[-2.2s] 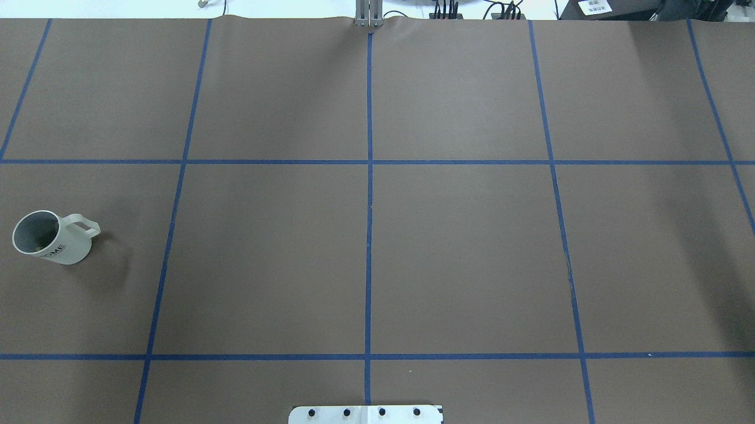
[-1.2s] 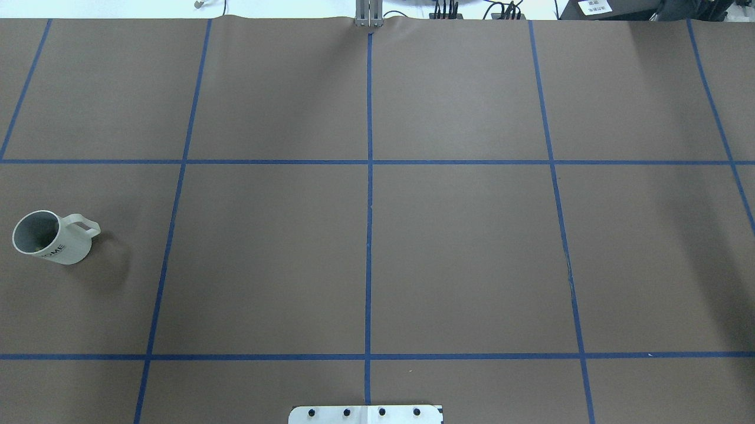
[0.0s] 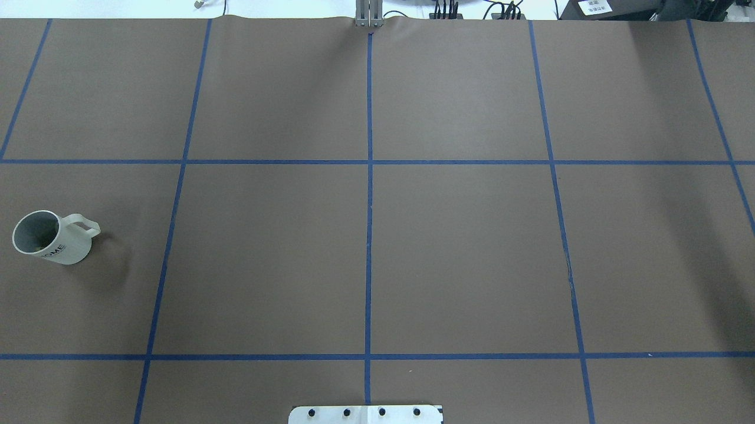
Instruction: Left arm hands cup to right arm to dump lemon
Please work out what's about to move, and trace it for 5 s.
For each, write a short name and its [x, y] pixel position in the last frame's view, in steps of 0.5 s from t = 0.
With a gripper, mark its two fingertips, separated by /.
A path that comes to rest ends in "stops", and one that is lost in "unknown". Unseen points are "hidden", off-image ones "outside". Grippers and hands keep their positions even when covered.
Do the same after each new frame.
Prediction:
robot's left gripper: outside outside outside outside/[3, 225] outside/[14, 237] outside/[17, 238] outside/[20, 237] outside/[27, 234] outside/[33, 229] outside/[36, 227] [18, 220]/[30, 223]

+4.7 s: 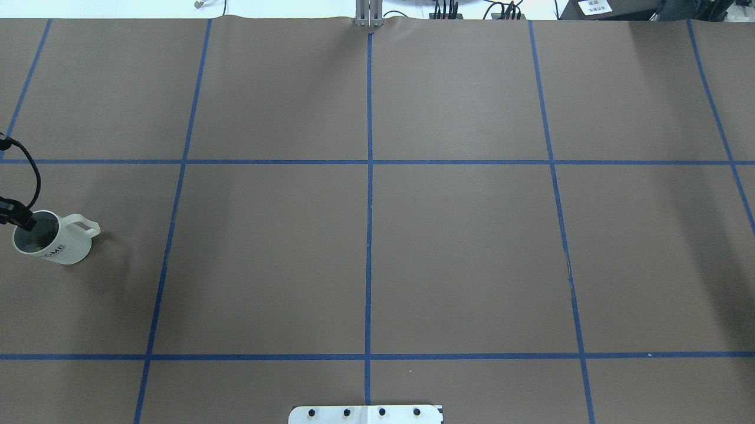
white HOME mug: [54, 238] [67, 227] [105, 210] [186, 164] [251, 146] [315, 126] [344, 128] [374, 160] [383, 178] [388, 183] [393, 188]
yellow lemon: [52, 243] [64, 227] hidden hidden hidden hidden hidden hidden hidden hidden hidden
robot's left gripper: [6, 219]/[33, 227] [34, 220]/[36, 221] [68, 199]/[69, 199] [145, 157]/[147, 156] [215, 145]/[217, 144] [284, 125]/[285, 123] [319, 128]/[321, 127] [352, 162]/[354, 160] [362, 179]/[363, 177] [372, 189]/[374, 188] [375, 194]/[376, 193]
robot's right gripper: outside outside outside [739, 157]/outside [561, 154]/[591, 144] [450, 182]/[488, 168] [385, 230]/[431, 212] [369, 224]/[418, 206] [373, 212]/[421, 195] [367, 211]/[415, 194] [367, 209]/[415, 193]

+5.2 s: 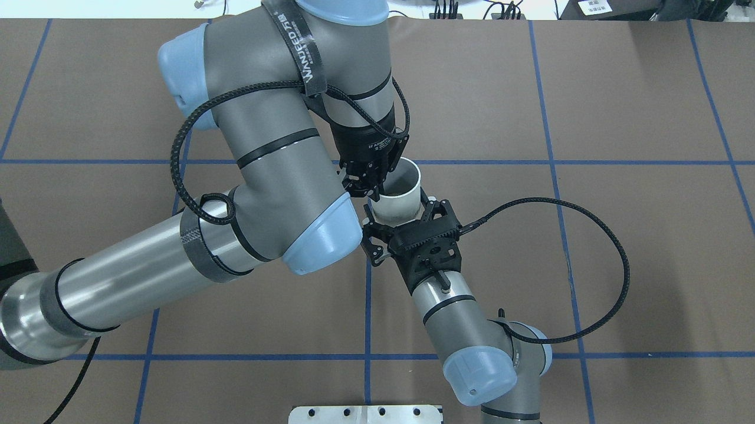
white HOME mug: [395, 191] [416, 193] [436, 196] [518, 201] [658, 208] [754, 213] hidden hidden hidden hidden hidden
robot's left gripper: [375, 196]/[377, 194] [377, 196]/[378, 195] [368, 196]/[392, 174] [349, 193]/[396, 151] [348, 197]/[394, 155] [349, 198]/[395, 156] [350, 200]/[395, 158] [350, 201]/[395, 160] [349, 198]/[394, 157] [347, 191]/[392, 149] [343, 184]/[387, 142]
robot's right gripper: [368, 208]/[416, 191] [370, 205]/[415, 190] [380, 208]/[422, 194] [488, 202]/[526, 193] [645, 195]/[669, 194] outside outside outside outside outside outside

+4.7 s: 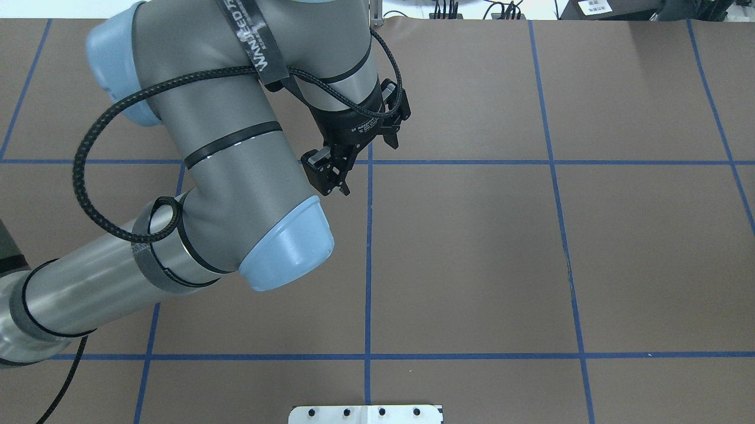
white HOME mug: hidden hidden hidden hidden hidden [751, 188] [671, 181] [546, 179] [445, 180] [415, 187] [418, 193]
robot's left gripper: [346, 188]/[390, 146] [341, 182]/[385, 140] [338, 178]/[383, 135] [334, 176]/[379, 133] [332, 178]/[377, 135] [331, 181]/[375, 139] [332, 187]/[379, 148] [325, 198]/[374, 165] [340, 203]/[388, 173] [366, 191]/[416, 163] [375, 191]/[422, 163]
robot's right gripper: outside outside outside outside outside outside/[742, 194] [642, 167]/[637, 183] [493, 174]/[518, 178] [408, 192]/[445, 189] [388, 193]/[428, 189] [390, 198]/[432, 195]

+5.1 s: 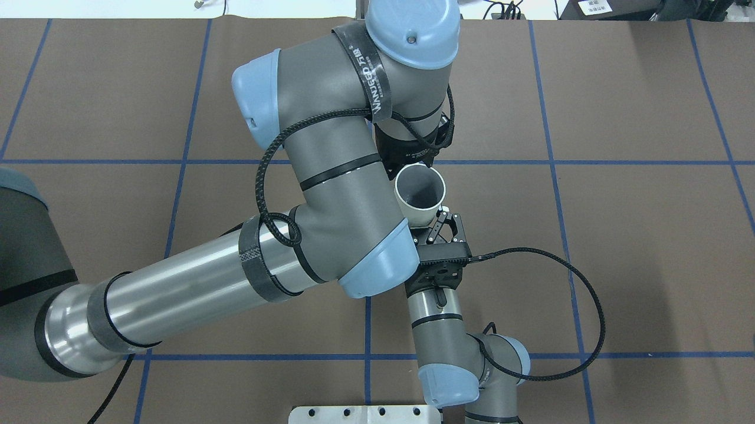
white HOME mug: [419, 194] [424, 196] [426, 199] [427, 201] [427, 201] [427, 201] [430, 203] [389, 208] [324, 214] [248, 218] [136, 208]
robot's left gripper: [379, 190]/[424, 163] [378, 200]/[416, 180] [383, 212]/[421, 194] [386, 210]/[422, 193] [390, 210]/[421, 196] [401, 209]/[413, 204] [407, 207]/[409, 206] [412, 201]/[414, 200] [359, 192]/[362, 191] [216, 223]/[219, 223] [101, 207]/[104, 207]
robot's right gripper: [391, 199]/[433, 196] [395, 199]/[437, 197] [394, 199]/[437, 196] [396, 202]/[439, 200] [395, 203]/[438, 200] [395, 203]/[438, 200] [395, 206]/[439, 203] [401, 214]/[448, 211] [400, 210]/[446, 203] [435, 184]/[477, 172] [540, 154]/[577, 137]

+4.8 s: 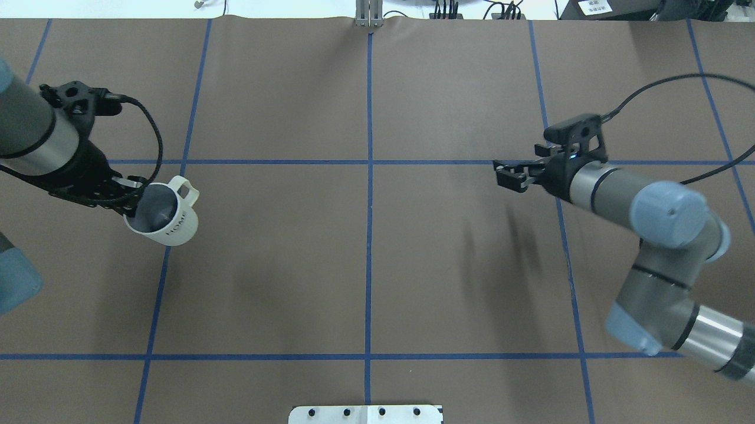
white HOME mug: [163, 213] [86, 199] [63, 207] [53, 215] stops
robot's left gripper: [135, 212]/[137, 212] [51, 197]/[53, 197] [21, 205]/[23, 205] [18, 210]/[29, 210] outside/[13, 186] outside outside outside outside outside outside
robot's right gripper: [495, 165]/[534, 150] [636, 140]/[672, 118] [722, 151]/outside [734, 160]/outside outside outside outside outside outside outside outside

